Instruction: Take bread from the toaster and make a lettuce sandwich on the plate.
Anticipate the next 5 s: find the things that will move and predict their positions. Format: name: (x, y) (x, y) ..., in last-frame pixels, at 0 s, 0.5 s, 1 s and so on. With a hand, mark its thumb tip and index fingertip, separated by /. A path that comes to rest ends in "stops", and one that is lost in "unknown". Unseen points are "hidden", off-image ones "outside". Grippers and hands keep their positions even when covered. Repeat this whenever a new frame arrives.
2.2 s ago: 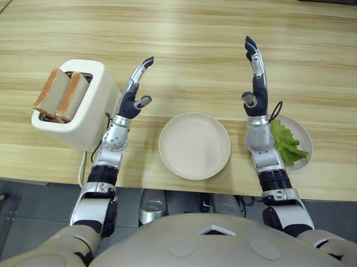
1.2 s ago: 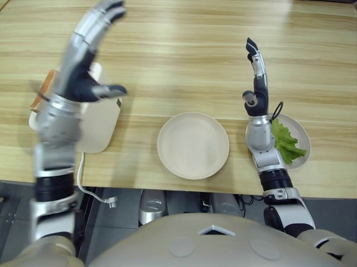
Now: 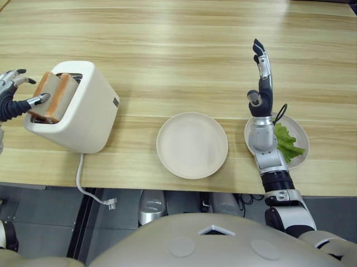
slice of white bread: (49, 101) (49, 98) (46, 72) (91, 70) (175, 93) (198, 132) (194, 139) (190, 131) stops
green lettuce leaf: (282, 144) (282, 144) (282, 144) (282, 144) (282, 144) (282, 143) (283, 139) (278, 130) (238, 117) (199, 123) (189, 121)
large beige plate: (194, 146) (194, 146) (194, 146) (194, 146) (194, 146) (194, 146) (192, 142) (189, 137) stops
small glossy grey plate: (279, 142) (279, 142) (279, 142) (279, 142) (279, 142) (279, 142) (283, 138) (287, 132) (284, 130) stops
left robot hand: (49, 96)/(35, 82) (48, 92)/(39, 84) (42, 59)/(34, 49) (87, 51)/(82, 41) (175, 72)/(174, 65) (200, 114)/(199, 109) (193, 116)/(194, 107) (176, 92)/(181, 72) (139, 62)/(145, 23) (111, 46)/(114, 0) (106, 46)/(112, 0)
right robot hand: (251, 94)/(255, 40) (251, 94)/(255, 41) (250, 94)/(255, 42) (262, 101)/(266, 55) (281, 114)/(287, 77) (279, 148)/(285, 119) (282, 149)/(285, 127) (281, 139)/(280, 127) (244, 121)/(240, 111) (206, 124)/(200, 115) (196, 132)/(187, 115)

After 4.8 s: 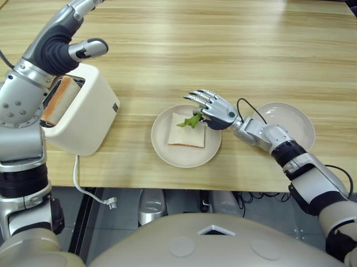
slice of white bread: (65, 103) (65, 103) (65, 103) (65, 103) (65, 103) (65, 103) (65, 103) (63, 103) (57, 94) (55, 86) (83, 48)
green lettuce leaf: (194, 121) (182, 122) (186, 121) (187, 125) (188, 128) (189, 129) (189, 129) (189, 129) (192, 126) stops
left robot hand: (107, 46)/(112, 0) (105, 47)/(114, 1) (105, 50)/(112, 3) (95, 52)/(92, 8) (89, 85)/(78, 54) (74, 97)/(56, 69) (76, 104)/(57, 80) (61, 106)/(55, 90) (55, 91)/(46, 78) (56, 72)/(49, 61) (79, 28)/(73, 13)
right robot hand: (201, 121)/(195, 112) (189, 147)/(175, 118) (194, 151)/(178, 120) (198, 162)/(179, 133) (200, 168)/(179, 138) (201, 170)/(181, 141) (201, 170)/(181, 140) (201, 170)/(181, 140) (200, 161)/(182, 128) (199, 160)/(181, 126) (204, 140)/(191, 102)

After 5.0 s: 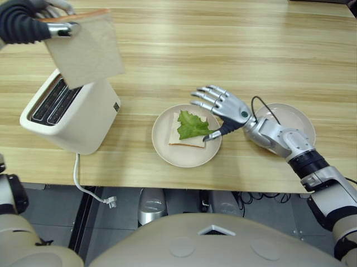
slice of white bread: (83, 48) (160, 90) (184, 118) (191, 122) (192, 124) (192, 124) (192, 125) (188, 125) (186, 125) (185, 125) (184, 121)
left robot hand: (79, 28)/(73, 13) (159, 73)/(157, 63) (184, 104)/(182, 97) (190, 107)/(189, 102) (191, 110)/(189, 105) (191, 110)/(189, 105) (186, 97)/(178, 106) (169, 100)/(172, 84) (155, 130)/(159, 124) (156, 168)/(161, 165) (162, 176)/(167, 173)
right robot hand: (204, 140)/(191, 102) (226, 107)/(226, 67) (233, 102)/(235, 61) (233, 107)/(232, 66) (217, 166)/(194, 128) (214, 174)/(193, 143) (213, 174)/(193, 144) (212, 159)/(191, 123) (213, 158)/(192, 121) (214, 175)/(201, 160) (211, 175)/(201, 167)

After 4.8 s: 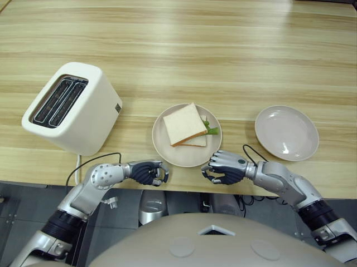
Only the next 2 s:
slice of white bread: (190, 130) (186, 120) (184, 100) (184, 92) (184, 85)
slice of white bread: (185, 125) (182, 115) (180, 93) (180, 85) (180, 77)
green lettuce leaf: (195, 125) (191, 116) (188, 96) (188, 88) (188, 80)
large beige plate: (188, 135) (185, 125) (182, 103) (182, 95) (182, 86)
left robot hand: (161, 182)/(166, 180) (164, 165)/(168, 162) (158, 134)/(161, 131) (128, 100)/(131, 69) (98, 65)/(100, 7)
right robot hand: (213, 181)/(203, 174) (207, 165)/(199, 157) (202, 137)/(196, 131) (218, 123)/(219, 88) (233, 109)/(243, 45)

